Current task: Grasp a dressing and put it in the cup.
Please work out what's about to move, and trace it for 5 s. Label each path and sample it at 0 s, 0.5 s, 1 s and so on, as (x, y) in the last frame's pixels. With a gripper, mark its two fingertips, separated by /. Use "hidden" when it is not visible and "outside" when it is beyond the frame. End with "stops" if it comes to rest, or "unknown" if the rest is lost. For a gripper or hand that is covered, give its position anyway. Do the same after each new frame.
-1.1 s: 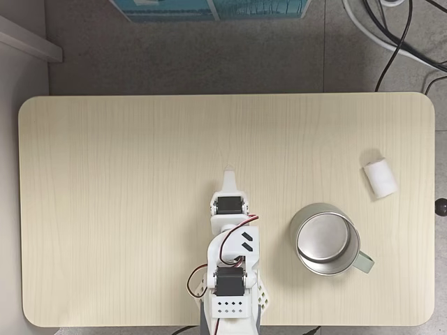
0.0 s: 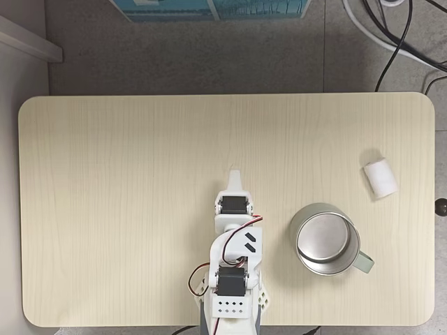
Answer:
white gauze roll: (380, 178) (380, 178) (380, 178) (380, 178) (380, 178) (381, 177) (382, 174) (379, 184) (364, 202) (349, 220) (333, 238)
white robot gripper: (235, 167)/(235, 171) (232, 167)/(232, 172) (283, 162)/(275, 174) (333, 154)/(315, 179) (379, 154)/(348, 190) (401, 166)/(368, 197) (395, 172)/(368, 193) (384, 179)/(369, 191) (369, 196)/(354, 209) (353, 214)/(338, 227) (338, 232)/(323, 245)

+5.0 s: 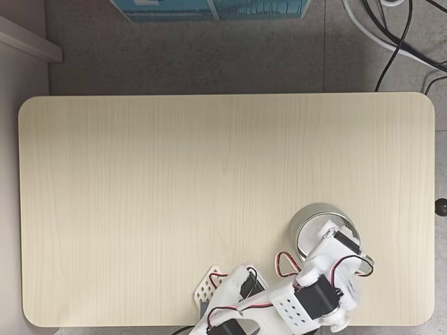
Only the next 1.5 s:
white gauze roll: (333, 238) (330, 241) (327, 243) (324, 246)
white robot gripper: (338, 232)/(323, 245) (338, 230)/(321, 247) (338, 229)/(318, 249) (338, 228)/(316, 251)

